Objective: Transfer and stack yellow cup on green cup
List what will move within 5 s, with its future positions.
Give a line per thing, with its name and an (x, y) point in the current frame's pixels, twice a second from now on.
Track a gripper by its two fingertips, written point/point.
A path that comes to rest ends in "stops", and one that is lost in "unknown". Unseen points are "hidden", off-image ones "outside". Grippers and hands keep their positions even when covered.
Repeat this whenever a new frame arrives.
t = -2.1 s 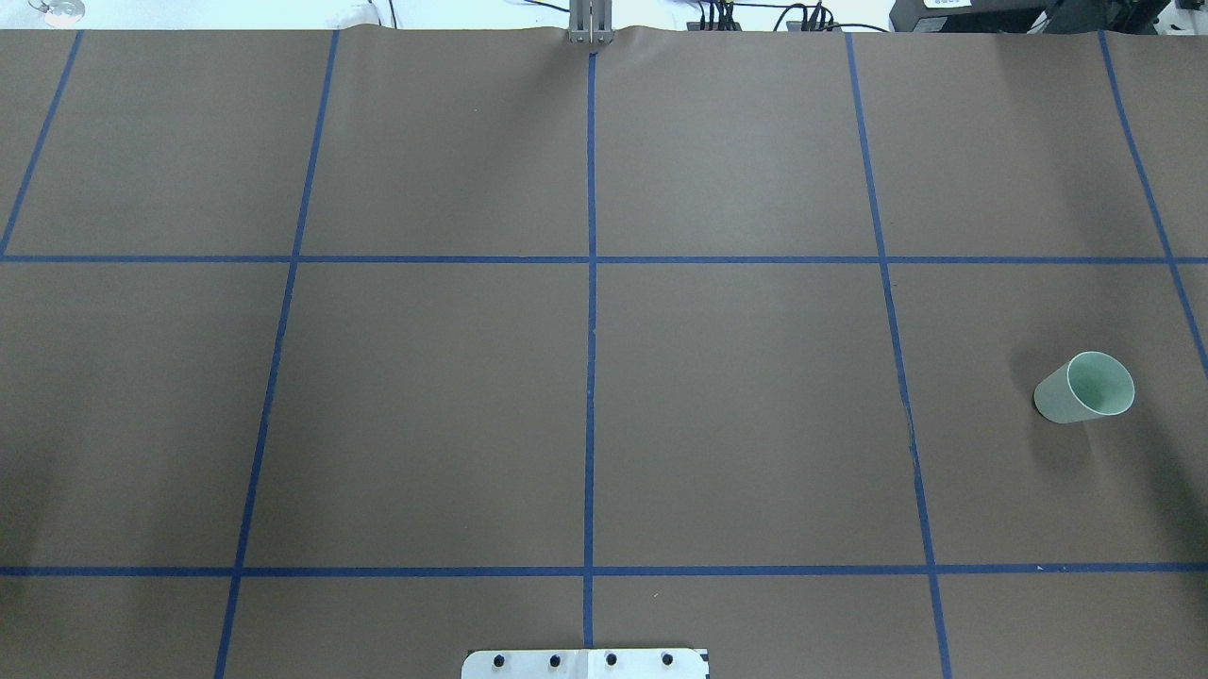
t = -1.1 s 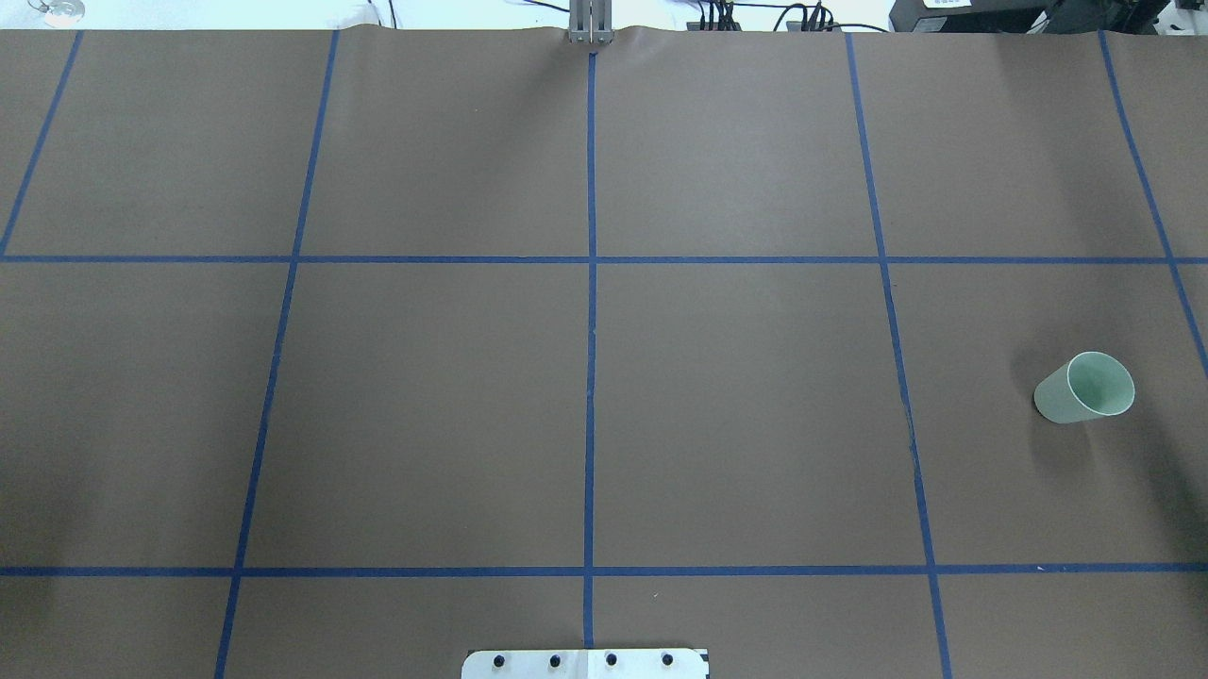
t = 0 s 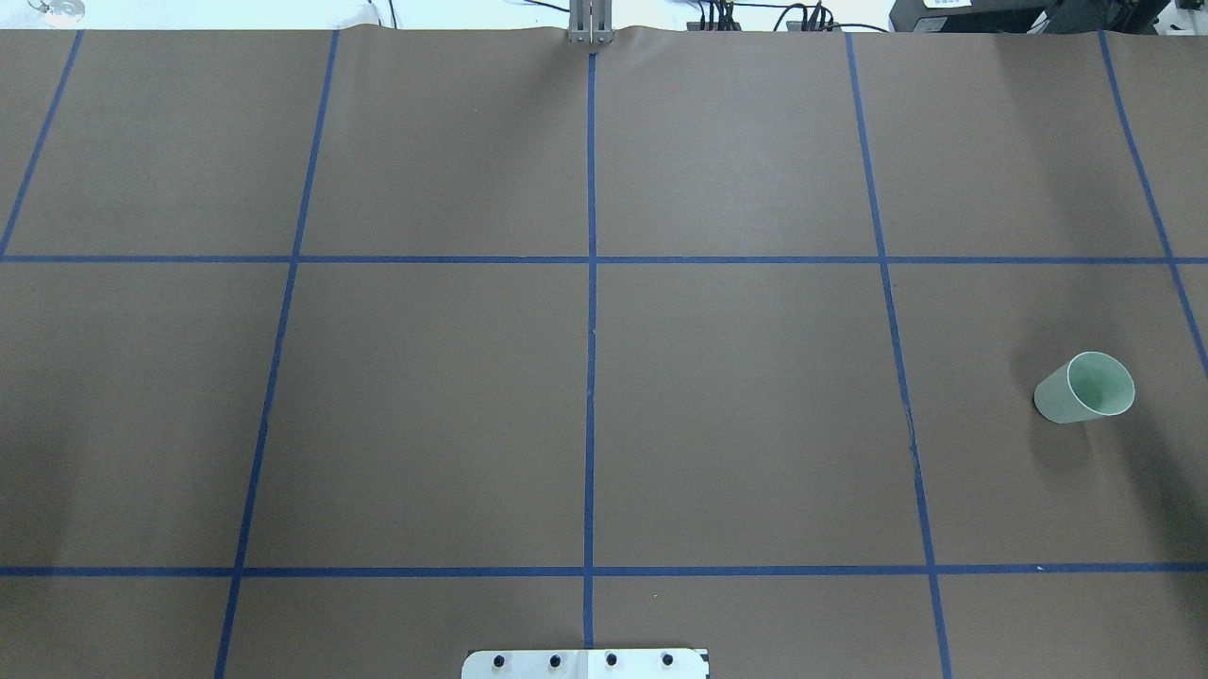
yellow cup: hidden hidden hidden hidden (49, 73) (276, 142) (394, 224) (470, 283) (518, 328) (525, 340) (525, 343)
robot's left gripper: outside outside outside outside (55, 77)/(111, 88) (311, 135)/(347, 171) (415, 213)/(441, 263) (493, 271)/(515, 325) (536, 309)/(556, 365) (541, 320)/(561, 377) (540, 322)/(560, 379)
robot's right gripper: outside outside outside (1201, 253)/outside (1179, 227)/outside (1119, 179)/(1176, 147) (956, 136)/(1016, 118) (730, 165)/(801, 161) (571, 242)/(657, 246) (531, 296)/(622, 298) (529, 322)/(619, 322)

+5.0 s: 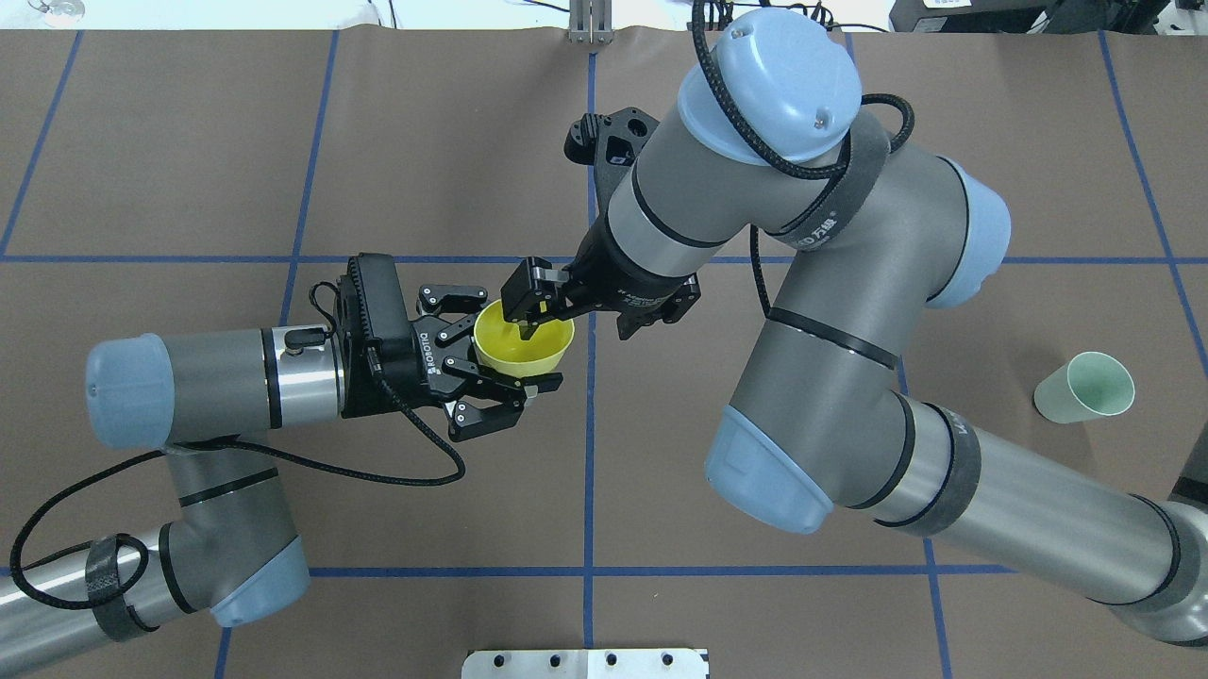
yellow cup: (525, 343) (525, 345) (528, 348) (541, 344) (593, 311) (674, 241) (745, 186) (809, 154) (884, 153) (966, 161) (1065, 191)
robot's left gripper: (540, 322)/(559, 379) (542, 326)/(561, 383) (539, 326)/(565, 402) (542, 327)/(570, 405) (542, 327)/(569, 405) (526, 297)/(562, 368) (459, 257)/(507, 313) (317, 209)/(374, 254) (140, 193)/(203, 230) outside/(22, 217) outside
robot's right gripper: (529, 325)/(618, 324) (533, 340)/(599, 337) (557, 338)/(562, 338) (568, 332)/(572, 332) (619, 301)/(622, 301) (709, 224)/(712, 224) (784, 168)/(787, 168) (847, 138)/(850, 138) (899, 135)/(903, 135) (997, 140)/(1000, 140) (1102, 163)/(1105, 163)

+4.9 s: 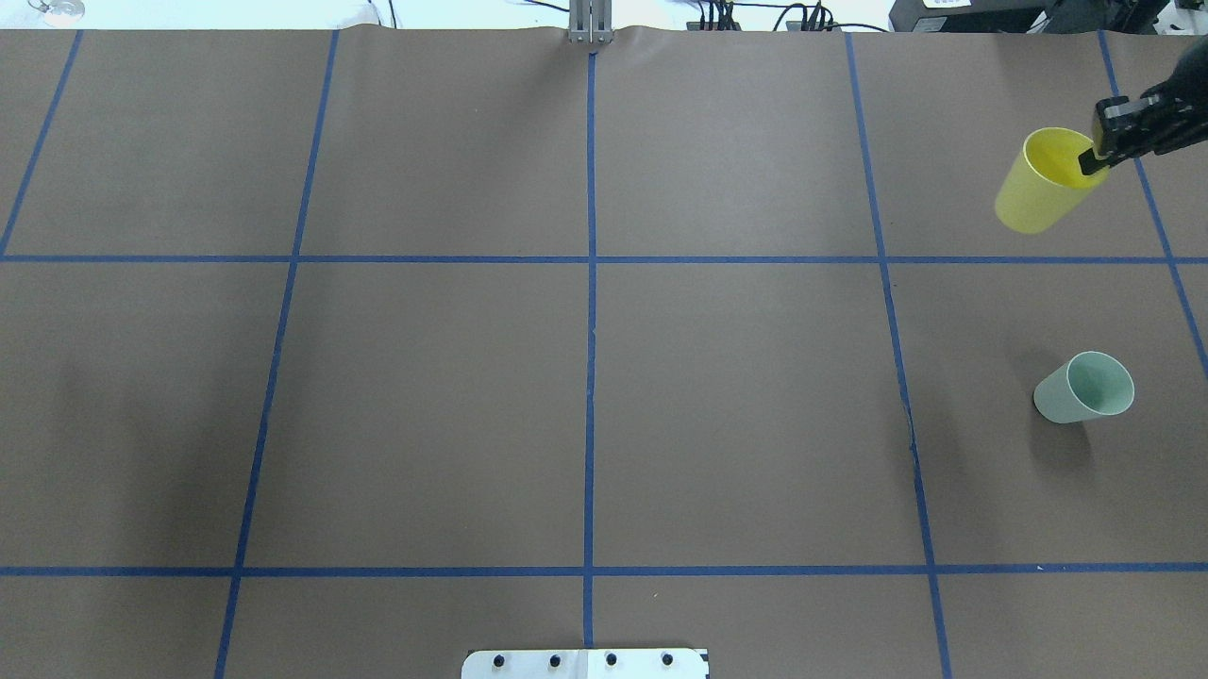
yellow cup: (1050, 179) (1128, 246) (1166, 312) (1166, 350) (1155, 354) (1144, 359) (1125, 366) (1103, 375) stops
robot's right gripper: (1082, 155)/(1085, 155) (1164, 220)/(1167, 219) outside (1206, 334)/outside (1187, 351)/(1190, 351) (1183, 344)/(1186, 343) (1163, 338)/(1165, 337) (1157, 340)/(1163, 339) (1134, 338)/(1176, 332) (1183, 318)/outside outside

